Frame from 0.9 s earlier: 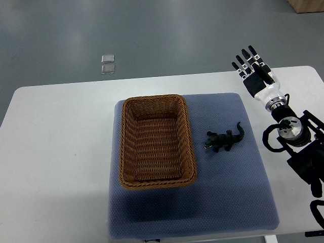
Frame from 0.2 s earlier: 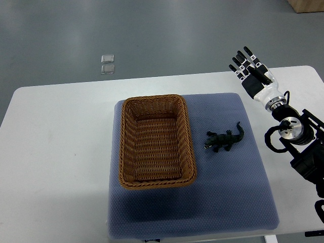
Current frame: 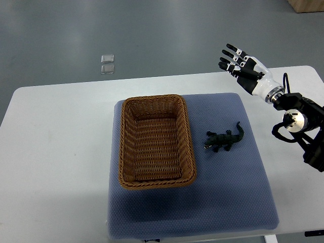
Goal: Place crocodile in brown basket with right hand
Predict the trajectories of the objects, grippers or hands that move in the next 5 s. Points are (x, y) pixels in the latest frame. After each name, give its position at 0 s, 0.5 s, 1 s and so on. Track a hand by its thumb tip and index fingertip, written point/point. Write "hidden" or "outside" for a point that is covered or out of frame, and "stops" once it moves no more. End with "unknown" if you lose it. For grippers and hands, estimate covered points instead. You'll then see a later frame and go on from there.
dark green toy crocodile: (224, 139) (224, 139) (224, 139) (224, 139) (224, 139) (224, 139) (224, 138) (223, 127) (223, 109) (219, 91) (177, 113)
black and white robot hand: (255, 77)/(228, 46) (223, 97)/(208, 68) (228, 111)/(206, 88) (232, 131)/(207, 109) (236, 145)/(211, 123) (238, 148)/(215, 127) (236, 147)/(220, 130) (236, 134)/(224, 121) (239, 116)/(225, 103) (236, 98)/(223, 85) (193, 119)/(179, 107)

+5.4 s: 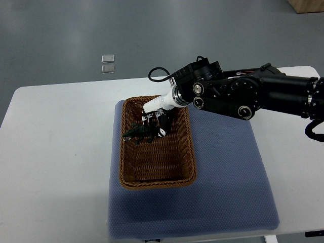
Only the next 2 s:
dark green toy crocodile: (143, 131) (148, 138) (151, 142) stops
black and white robot hand: (157, 136)/(144, 125) (164, 139)/(144, 124) (187, 129)/(164, 108) (237, 98)/(216, 69) (277, 74)/(257, 38)

